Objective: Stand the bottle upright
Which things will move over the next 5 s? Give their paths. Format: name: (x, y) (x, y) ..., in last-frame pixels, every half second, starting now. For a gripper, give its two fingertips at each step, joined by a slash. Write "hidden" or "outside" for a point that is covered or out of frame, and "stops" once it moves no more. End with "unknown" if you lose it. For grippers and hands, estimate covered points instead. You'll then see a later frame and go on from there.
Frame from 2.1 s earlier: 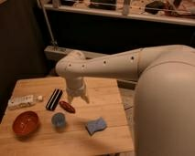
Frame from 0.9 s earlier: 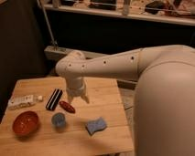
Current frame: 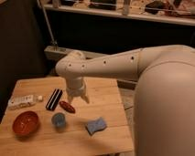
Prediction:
robot's right gripper: (68, 103)/(87, 101) (67, 103)/(86, 99) (63, 101)/(78, 92) (56, 97)/(66, 84) (49, 90)/(54, 78) (48, 89)/(53, 77) (38, 94)/(39, 80) (40, 100)/(40, 86) (38, 103)/(37, 89) (39, 105)/(38, 92) (37, 106)/(37, 94)

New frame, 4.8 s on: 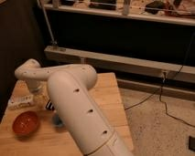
robot's right gripper: (38, 106)/(38, 93) (36, 105)/(36, 95) (36, 104)/(35, 95) (37, 103)/(36, 97) (37, 103)/(37, 97) (37, 100)/(37, 95) (36, 103)/(36, 91) (31, 107)/(38, 91) (24, 110)/(33, 92) (22, 111)/(31, 92) (24, 112)/(32, 94)

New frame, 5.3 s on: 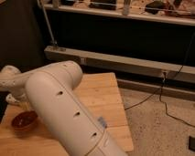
robot's right gripper: (28, 110)/(33, 97) (28, 110)/(35, 94) (27, 112)/(34, 95) (28, 110)/(32, 98) (28, 110)/(32, 99) (29, 110)/(33, 100) (30, 110)/(34, 99) (32, 105)/(33, 103) (34, 103)/(34, 102) (40, 97)/(41, 96) (43, 89)/(44, 88)

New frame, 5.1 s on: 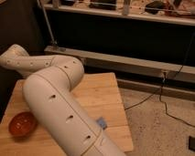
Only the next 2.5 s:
robot's right gripper: (44, 88)/(44, 87) (45, 86)/(45, 85) (45, 86)/(45, 85) (45, 86)/(45, 85) (45, 88)/(46, 87) (49, 89)/(49, 88)

